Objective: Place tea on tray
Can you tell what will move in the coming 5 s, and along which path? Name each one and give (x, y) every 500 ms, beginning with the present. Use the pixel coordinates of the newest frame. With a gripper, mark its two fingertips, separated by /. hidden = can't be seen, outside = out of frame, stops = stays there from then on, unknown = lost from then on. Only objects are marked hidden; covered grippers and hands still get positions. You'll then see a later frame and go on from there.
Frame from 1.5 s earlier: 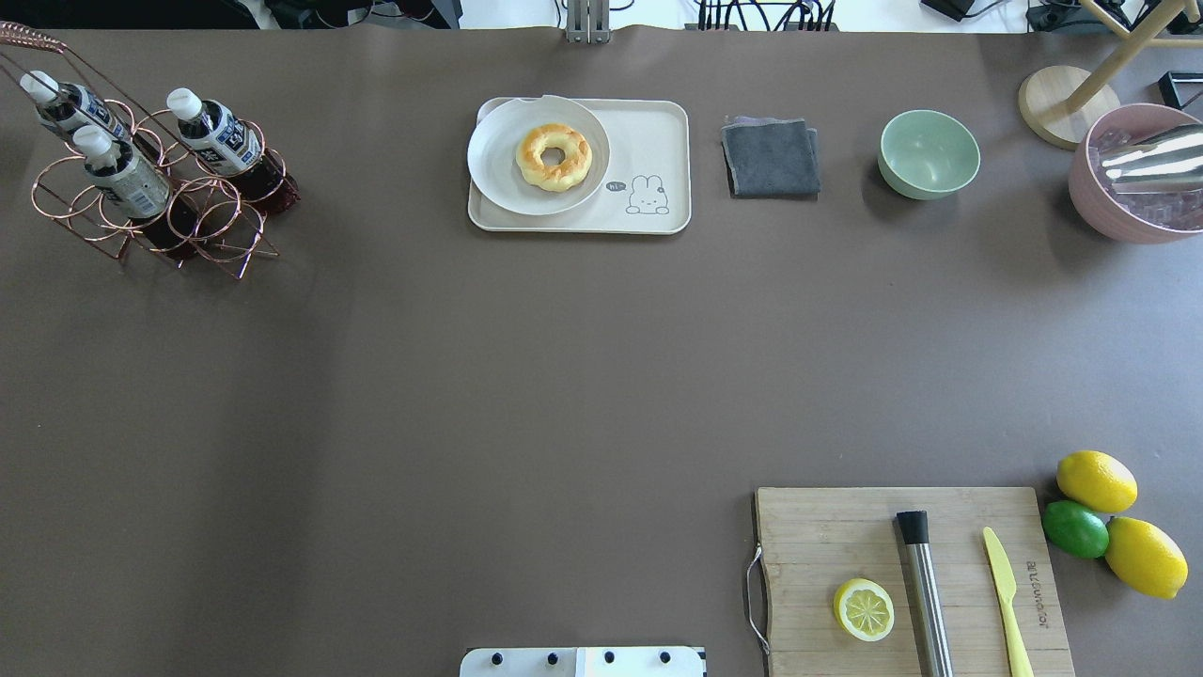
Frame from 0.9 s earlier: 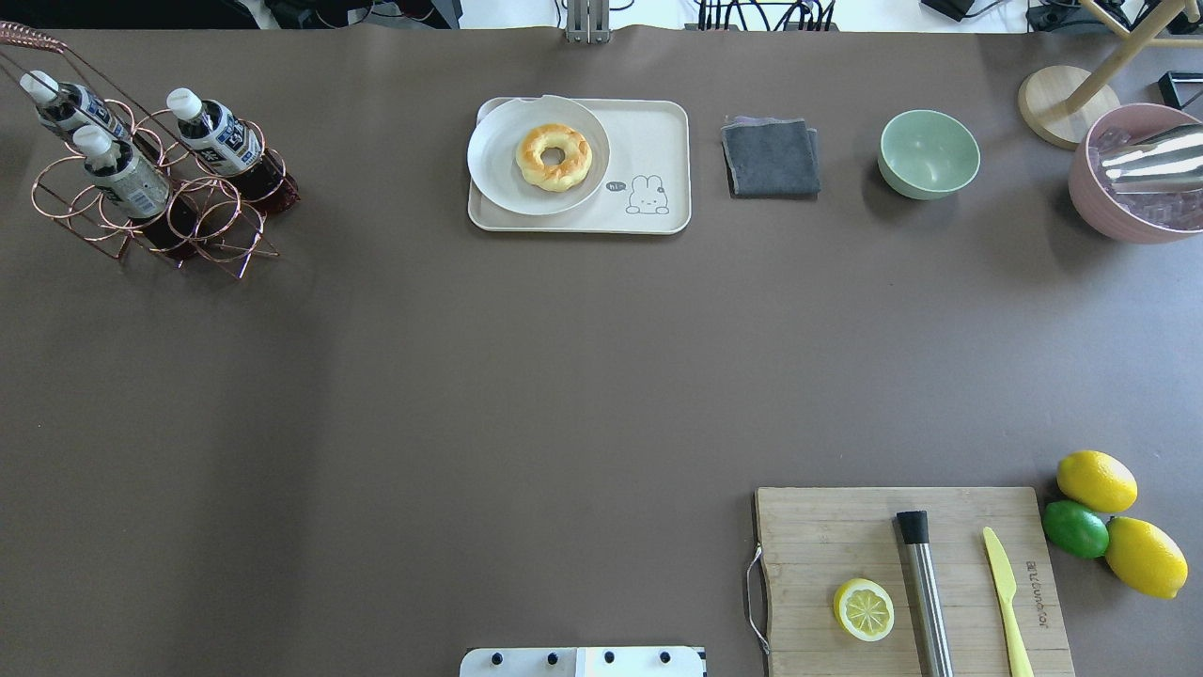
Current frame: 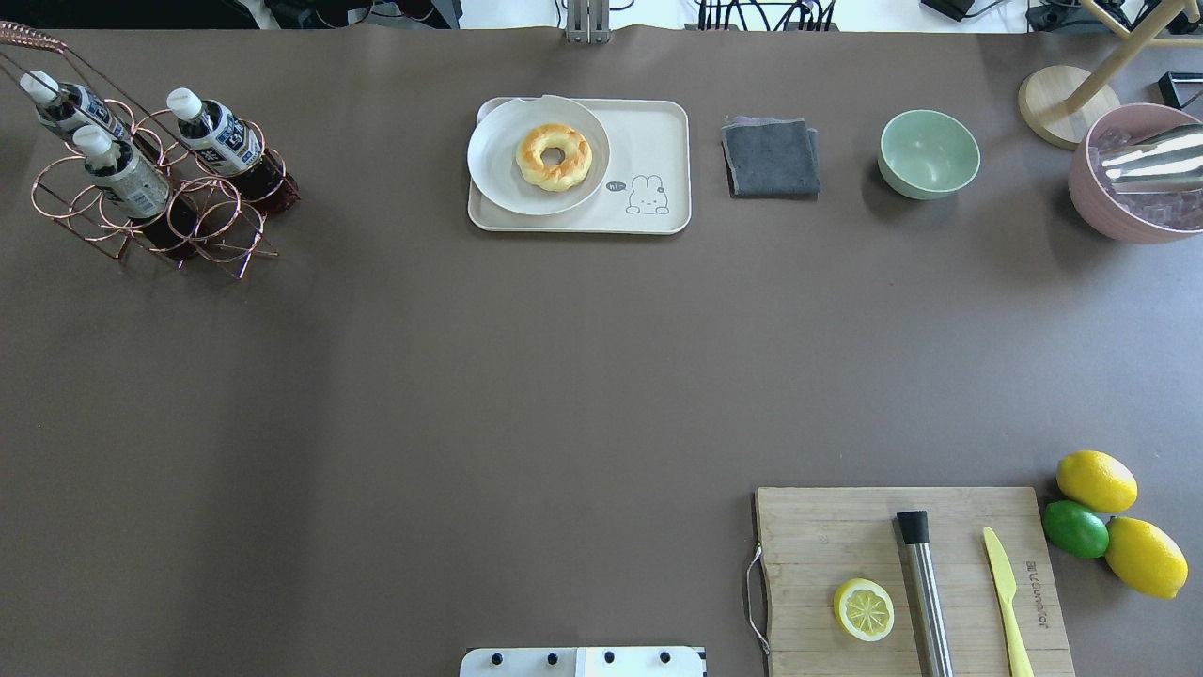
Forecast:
robot's left gripper: outside outside outside outside outside outside/(48, 158) (26, 127)/(98, 145) (48, 128)/(116, 147) (65, 126)/(125, 143) (72, 131)/(124, 145) (81, 136)/(118, 146)

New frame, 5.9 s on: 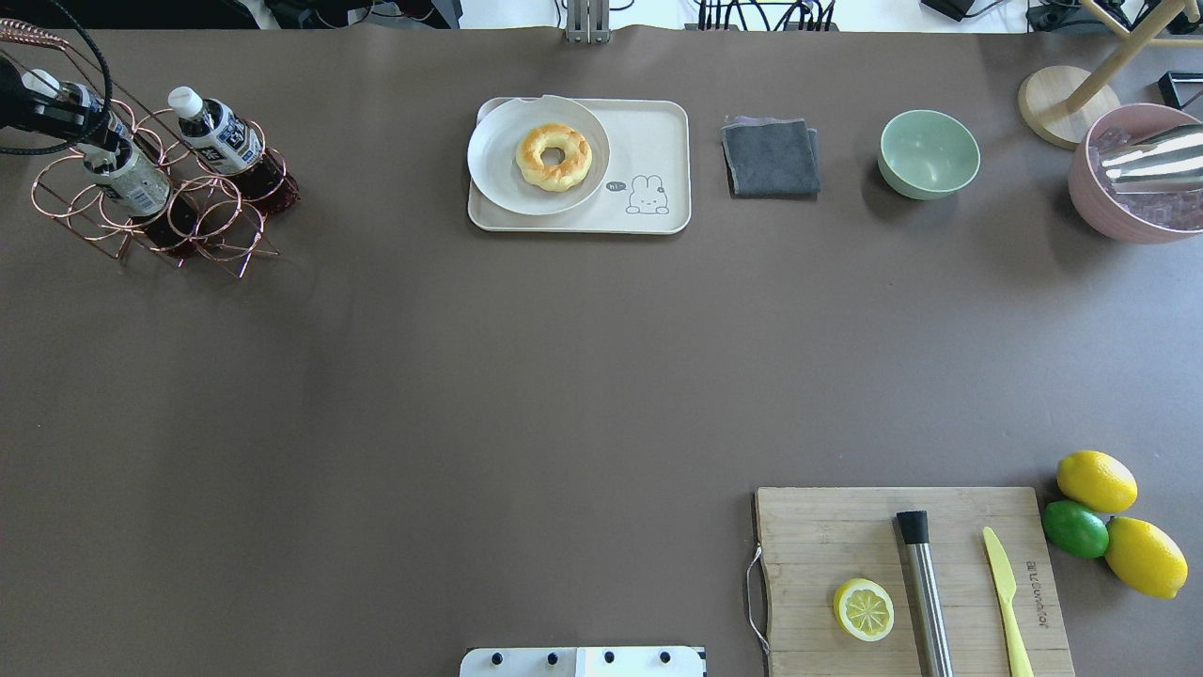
dark tea bottle with white cap: (141, 194) (109, 164) (70, 150) (128, 199) (326, 291) (485, 354) (555, 381) (580, 395) (580, 402) (581, 410) (585, 419)
robot's left gripper: (81, 125)/(108, 131) (40, 96)/(67, 103) outside outside/(36, 114) (271, 229)/(307, 230) (458, 304)/(493, 306) (537, 337)/(570, 338) (553, 358)/(585, 359) (550, 365)/(582, 366) (552, 369)/(585, 370) (557, 375)/(589, 376)

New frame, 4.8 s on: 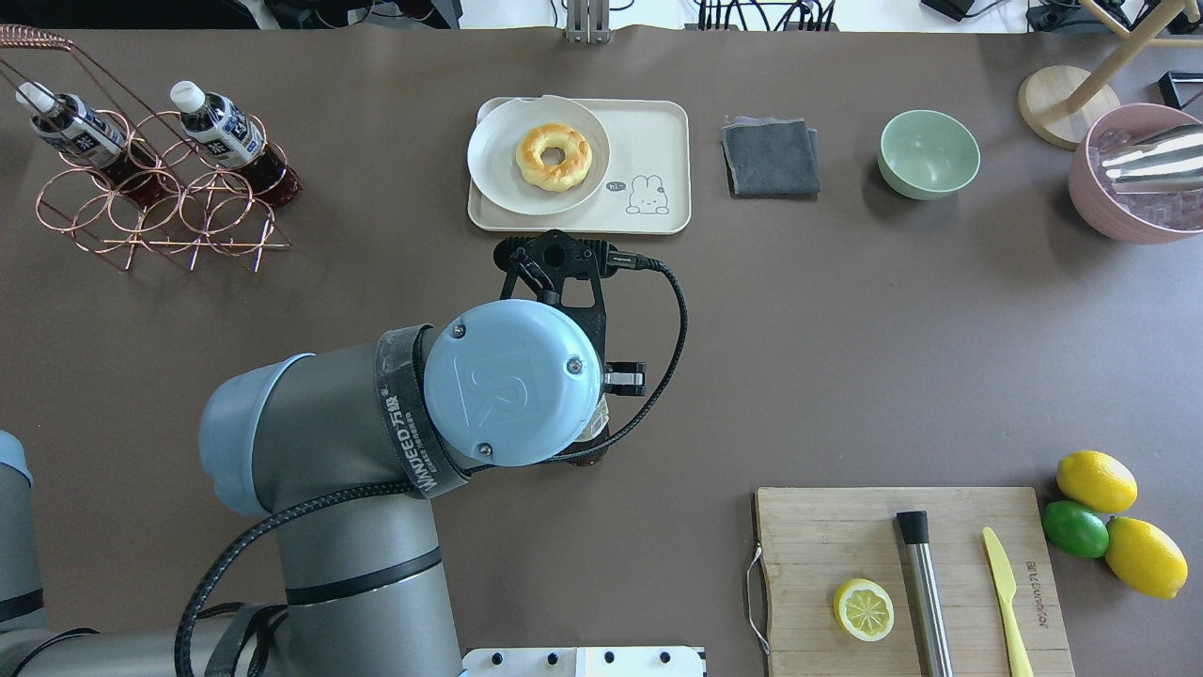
robot's left gripper: (556, 375)/(589, 376) (547, 374)/(597, 377) (527, 370)/(606, 374) (419, 310)/(501, 314) (212, 233)/(301, 249) (30, 178)/(116, 205) outside/(18, 205) outside outside stops
robot's right gripper: outside outside outside outside (1108, 258)/(1178, 260) (884, 296)/(961, 301) (673, 361)/(765, 370) (553, 386)/(648, 396) (539, 390)/(622, 393) (547, 394)/(619, 395) (557, 399)/(606, 399)

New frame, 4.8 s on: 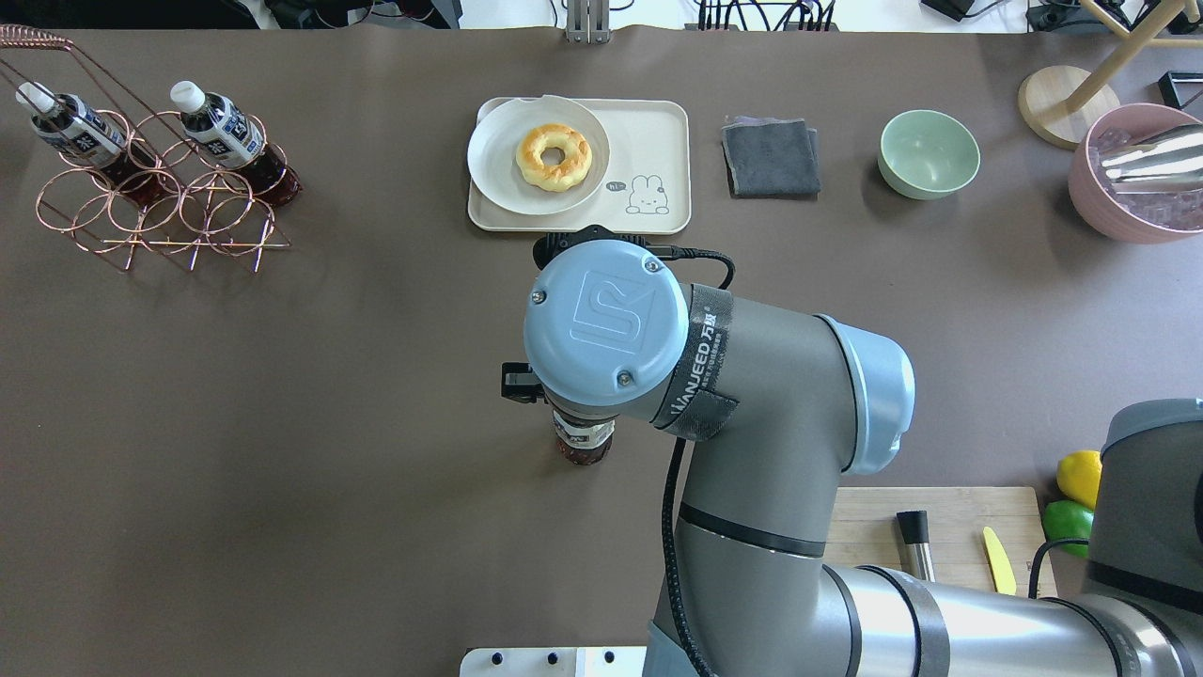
dark tea bottle with white cap: (585, 419) (585, 419) (593, 382) (603, 338) (637, 222) (630, 136) (652, 109) (657, 110) (659, 118) stops
robot's right gripper: (555, 397)/(610, 398) (560, 400)/(602, 400) (562, 393)/(595, 392) (587, 316)/(621, 315) (622, 181)/(656, 179) (612, 85)/(642, 83) (639, 61)/(666, 58) (642, 66)/(670, 63) (645, 72)/(673, 70) (643, 77)/(670, 74) (638, 82)/(670, 79)

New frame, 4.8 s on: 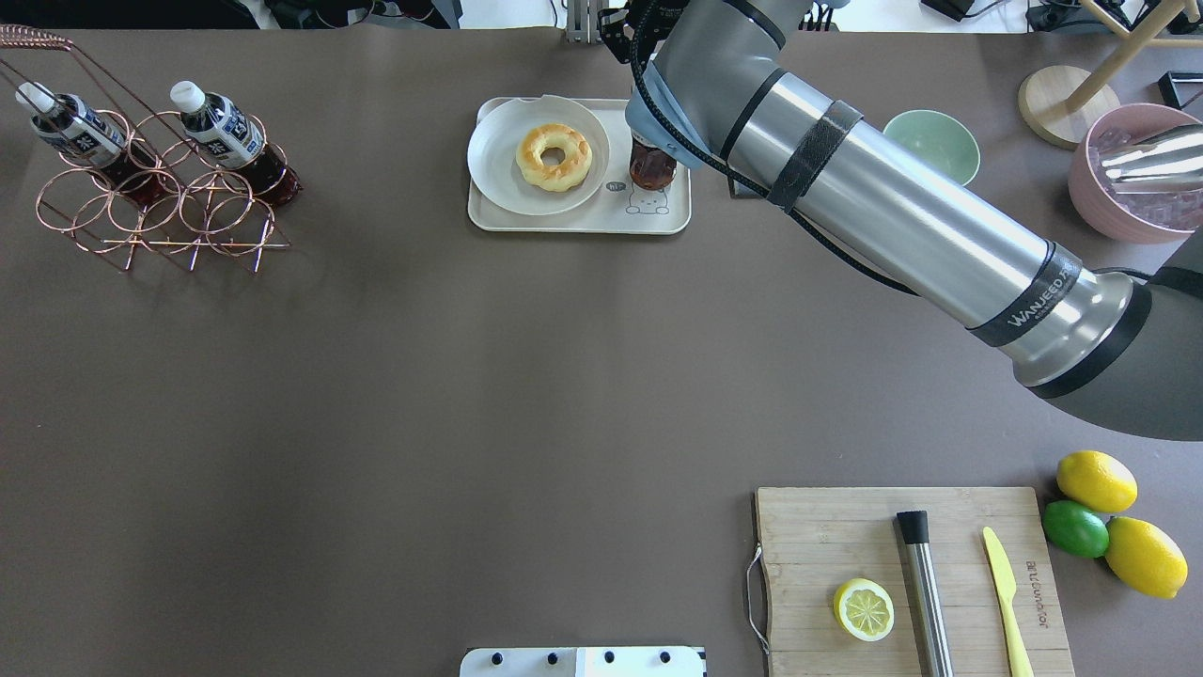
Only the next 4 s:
robot's right gripper: (642, 78)/(669, 76) (630, 83)/(673, 79) (633, 63)/(711, 60) (831, 111)/(912, 108) (1147, 194)/outside outside outside outside outside

